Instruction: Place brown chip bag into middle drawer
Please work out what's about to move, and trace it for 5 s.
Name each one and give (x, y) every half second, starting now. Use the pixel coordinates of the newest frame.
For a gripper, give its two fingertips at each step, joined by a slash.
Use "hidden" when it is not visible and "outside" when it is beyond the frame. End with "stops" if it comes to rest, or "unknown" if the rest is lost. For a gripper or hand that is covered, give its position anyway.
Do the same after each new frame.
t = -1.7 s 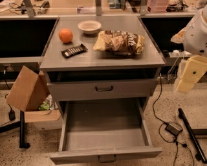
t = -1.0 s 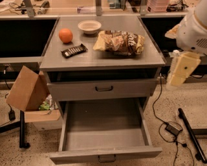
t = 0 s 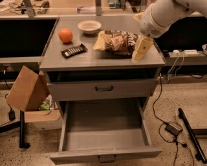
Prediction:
brown chip bag: (119, 43) (119, 43) (119, 43) (119, 43) (119, 42) (117, 41) (115, 40) (114, 37) (117, 33) (121, 29) (123, 25)
robot gripper with yellow fingers: (135, 61)/(134, 17) (133, 61)/(133, 18) (133, 58)/(133, 18) (132, 55)/(134, 19) (131, 55)/(133, 21) (128, 55)/(130, 24) (126, 52)/(128, 28) (124, 46)/(126, 32) (127, 37)/(129, 28) (132, 30)/(134, 21) (135, 26)/(137, 18)

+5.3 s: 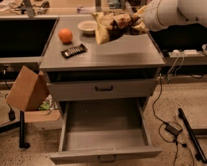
brown chip bag: (119, 26) (112, 35) (108, 45) (106, 66) (104, 88) (104, 107) (107, 123) (109, 123) (114, 122) (118, 122) (121, 123)
robot gripper with yellow fingers: (133, 27)/(135, 18) (129, 34)/(132, 23) (127, 42)/(129, 30) (125, 62)/(126, 50) (123, 81)/(123, 70) (122, 100)/(121, 89) (123, 116)/(122, 107) (124, 117)/(123, 108) (126, 118)/(126, 110) (129, 121)/(130, 114) (131, 124)/(131, 116)

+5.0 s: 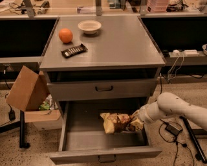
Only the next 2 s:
brown chip bag: (121, 123) (121, 123) (122, 124) (122, 126) (122, 127)
robot gripper with yellow fingers: (131, 124)/(131, 116) (130, 124)/(131, 117) (130, 126)/(131, 115) (129, 130)/(131, 113) (127, 133)/(132, 111)

